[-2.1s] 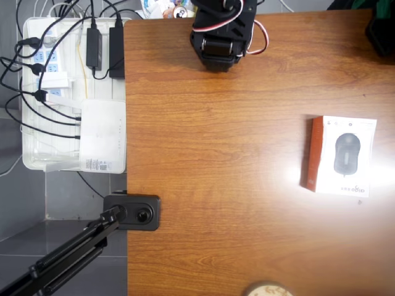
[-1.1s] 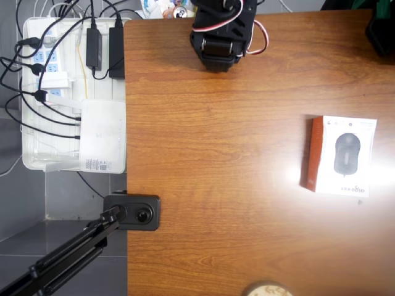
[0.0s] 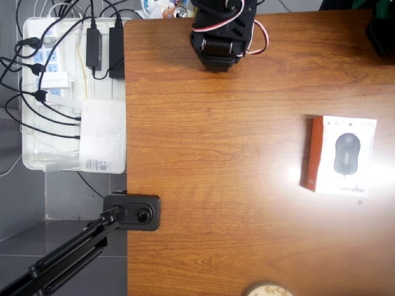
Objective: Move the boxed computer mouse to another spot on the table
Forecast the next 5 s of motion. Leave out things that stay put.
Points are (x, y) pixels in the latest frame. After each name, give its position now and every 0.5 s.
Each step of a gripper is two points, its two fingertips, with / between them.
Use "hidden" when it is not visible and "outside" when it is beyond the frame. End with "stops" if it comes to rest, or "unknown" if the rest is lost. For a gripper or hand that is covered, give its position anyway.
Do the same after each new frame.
white and orange mouse box: (341, 156) (341, 156) (341, 156) (341, 156) (341, 156) (341, 156) (341, 156) (340, 156) (336, 157) (326, 171) (241, 248)
black robot gripper: outside outside outside (308, 226)/(354, 232) (286, 175)/(387, 211) (294, 155)/(381, 176) (307, 151)/(380, 165) (308, 129)/(377, 144) (302, 121)/(368, 140) (306, 137)/(362, 151) (243, 198)/(288, 236)

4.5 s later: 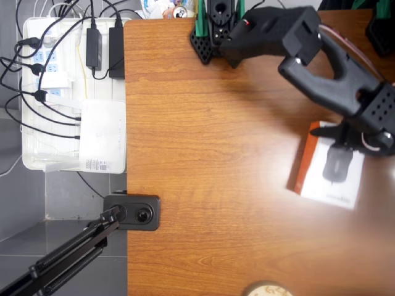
white and orange mouse box: (331, 165) (249, 258) (180, 161) (184, 153) stops
black robot gripper: (310, 132)/(367, 144) (249, 206)/(297, 244) (191, 130)/(211, 171) (193, 125)/(212, 165) (198, 134)/(218, 175) (236, 268)/(242, 268) outside outside outside outside outside

